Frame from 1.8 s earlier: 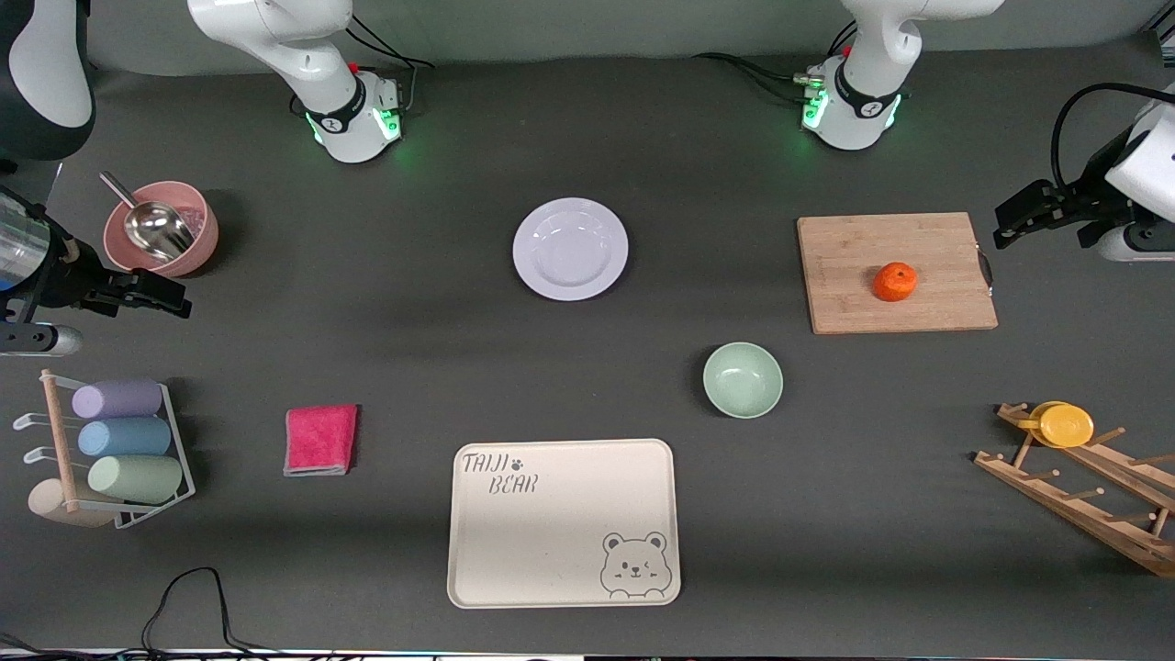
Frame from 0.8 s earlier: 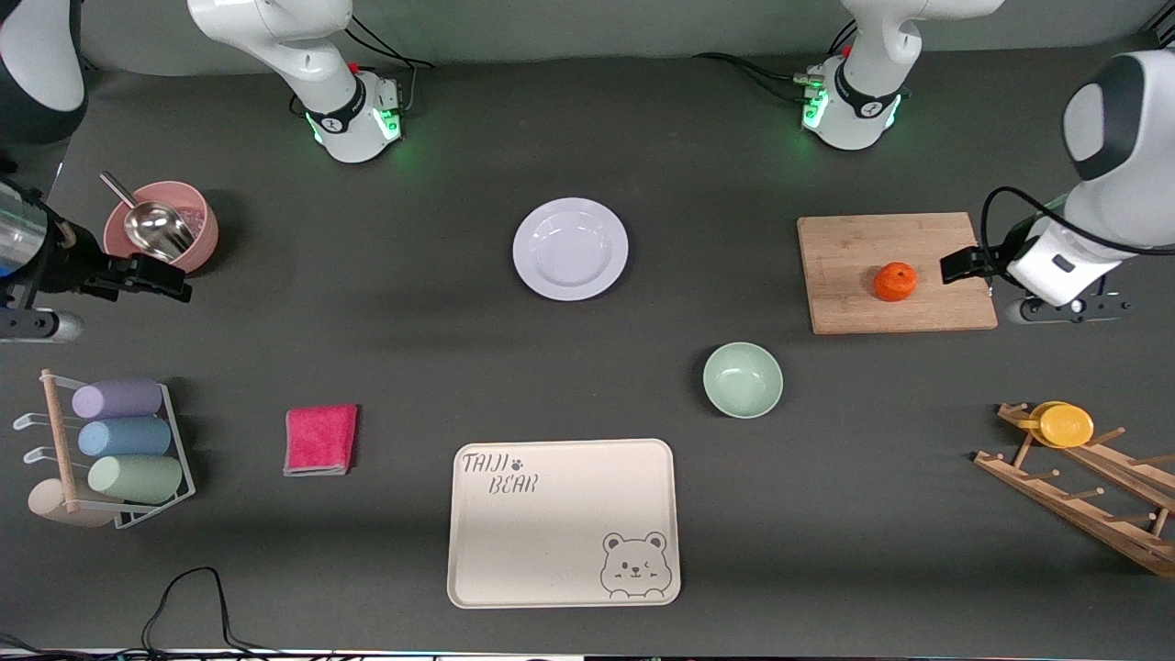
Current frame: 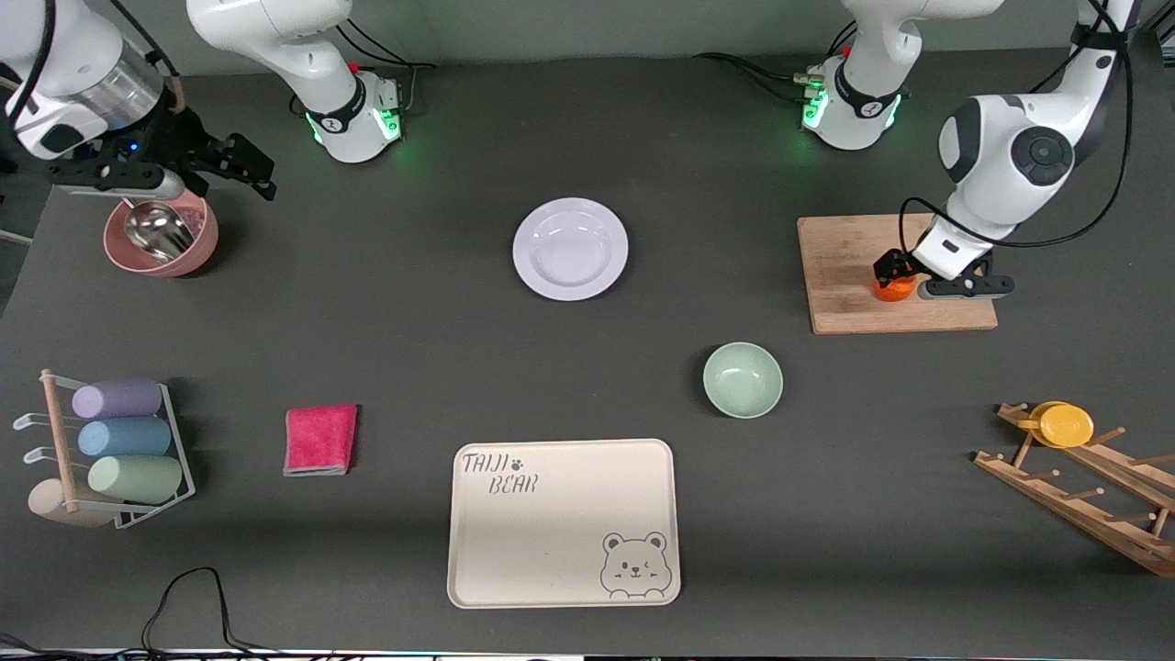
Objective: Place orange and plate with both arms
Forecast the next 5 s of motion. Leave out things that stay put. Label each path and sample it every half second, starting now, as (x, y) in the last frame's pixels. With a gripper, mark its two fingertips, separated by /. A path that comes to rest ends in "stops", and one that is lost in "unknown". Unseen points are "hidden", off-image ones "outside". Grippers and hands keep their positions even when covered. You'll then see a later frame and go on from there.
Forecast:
orange: (894, 281) (894, 281) (891, 282) (907, 269) (926, 253) (945, 237) (843, 206) (701, 195) (616, 210) (599, 226) (581, 241)
robot's left gripper: (883, 283)/(933, 281) (869, 289)/(916, 287) (866, 289)/(909, 287) (869, 290)/(904, 289) (882, 287)/(918, 286) (917, 242)/(963, 242) (818, 209)/(864, 206) (652, 194)/(696, 183) (596, 225)/(634, 211) (581, 260)/(612, 245) (565, 260)/(595, 244)
robot's right gripper: (208, 193)/(270, 195) (240, 174)/(298, 173) (284, 181)/(327, 166) (360, 197)/(382, 174) (391, 217)/(400, 192) (419, 231)/(422, 206) (428, 237)/(430, 217) (429, 245)/(432, 227) (428, 252)/(432, 233) stops

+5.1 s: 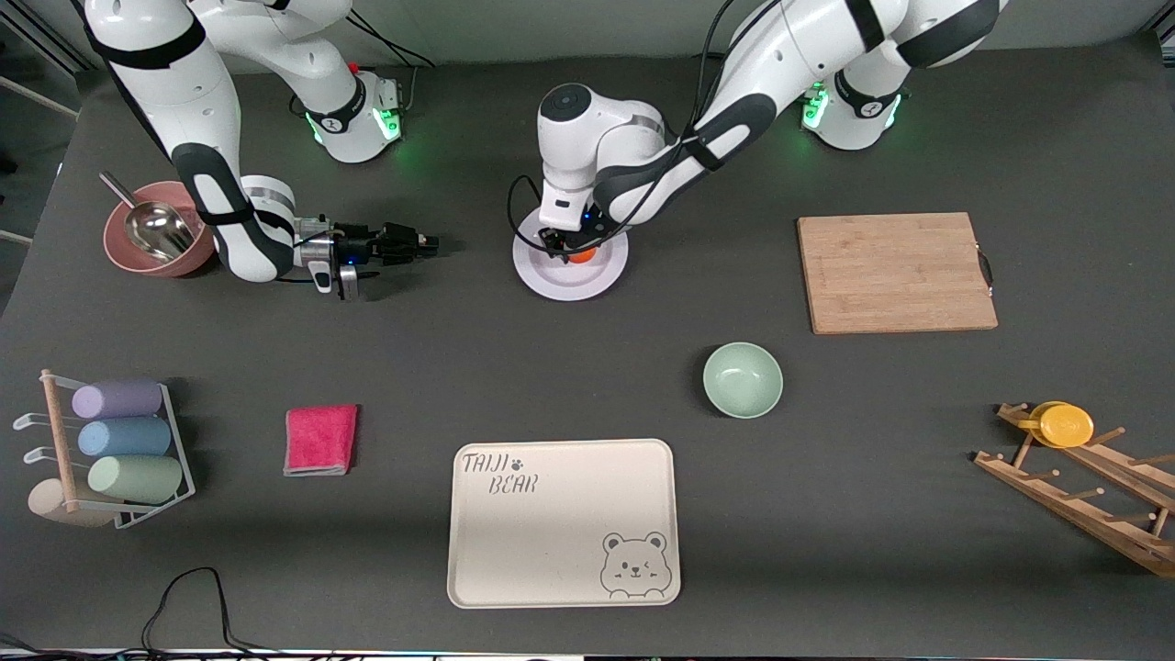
orange: (578, 244) (571, 252) hidden hidden (569, 255) (569, 255) (570, 255) (574, 256) (587, 257) (578, 307) (575, 402)
pale lavender plate: (569, 248) (569, 248) (569, 248) (569, 248) (569, 248) (569, 248) (571, 248) (576, 249) (588, 249) (580, 298) (578, 392)
robot's left gripper: (564, 258)/(594, 243) (554, 261)/(593, 240) (542, 275)/(584, 254) (565, 298)/(616, 279) (706, 319)/(771, 307) (945, 298)/(1024, 295) (984, 265)/(1061, 264) (991, 264)/(1069, 266) (986, 267)/(1064, 269) (997, 271)/(1074, 272) (1014, 272)/(1090, 270)
robot's right gripper: (437, 249)/(438, 241) (438, 250)/(439, 243) (438, 252)/(440, 245) (463, 255)/(464, 248) (498, 256)/(501, 248) (518, 261)/(521, 253) (527, 262)/(529, 258) (531, 261)/(531, 260) (540, 254)/(540, 253) (523, 316)/(523, 315) (498, 435)/(498, 435)

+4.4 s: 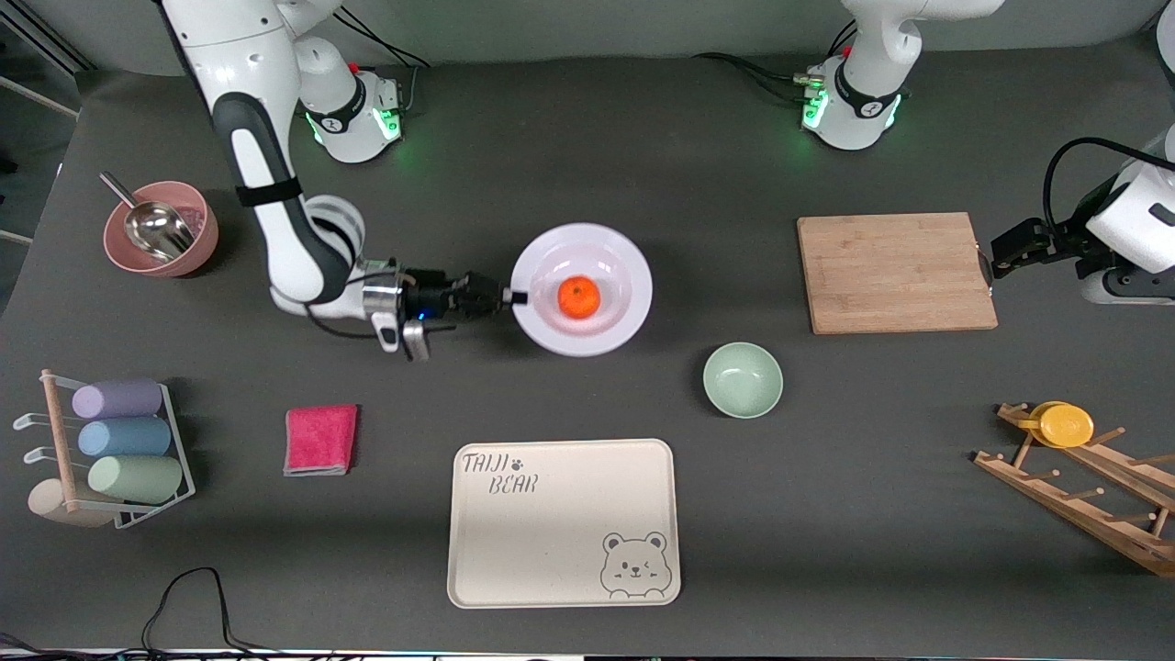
orange: (578, 297) (575, 392) (571, 487) (576, 500) stops
pale lavender plate: (580, 288) (578, 382) (577, 476) (581, 489) stops
robot's left gripper: (998, 271)/(1075, 272) (1009, 272)/(1086, 270) (1020, 276)/(1093, 273) (1024, 276)/(1095, 272) (1023, 271)/(1095, 267) (1025, 262)/(1096, 258) (1029, 261)/(1100, 256) (1031, 261)/(1102, 256) (1032, 261)/(1103, 255) (1042, 260)/(1113, 254) (1046, 255)/(1118, 249)
robot's right gripper: (527, 303)/(527, 302) (500, 423)/(500, 423) (510, 494)/(510, 494) (524, 496)/(524, 496) (526, 492)/(526, 492) (525, 492)/(525, 492) (521, 493)/(524, 490) (510, 496)/(517, 491) (460, 501)/(476, 492) (341, 485)/(380, 460) (183, 418)/(240, 387)

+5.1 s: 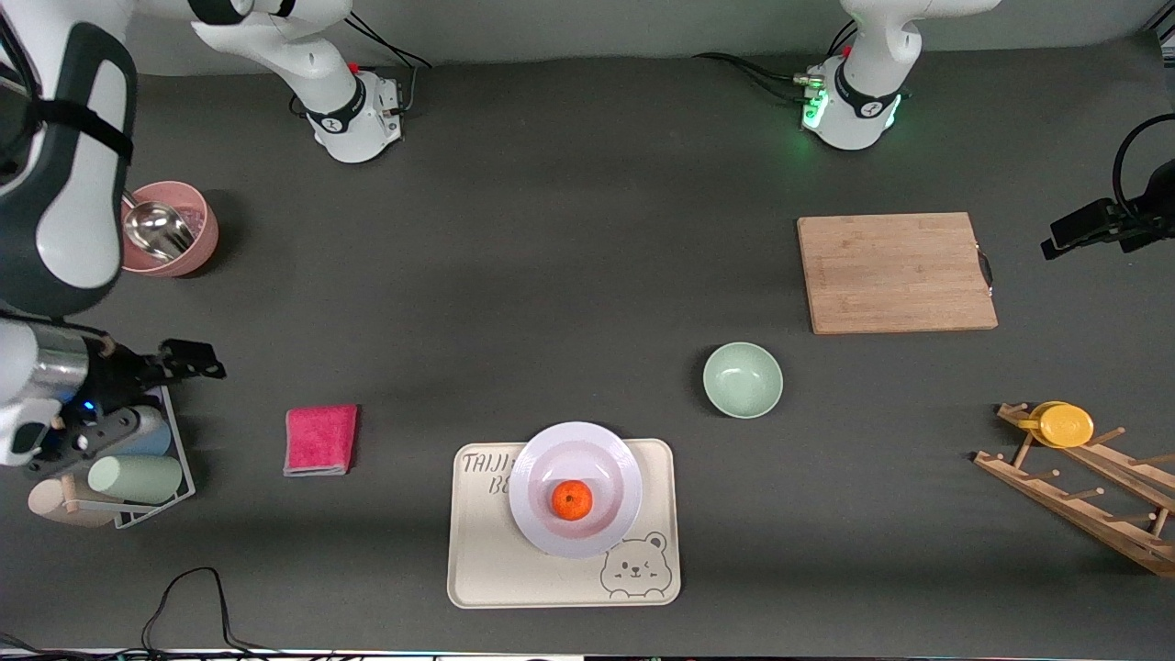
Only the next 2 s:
robot's left gripper: (1048, 252)/(1120, 246) (1049, 242)/(1124, 236) (1042, 239)/(1118, 234) (1032, 239)/(1108, 234) (1027, 241)/(1101, 237)
robot's right gripper: (163, 404)/(222, 374) (134, 346)/(202, 327) (109, 324)/(178, 310) stops

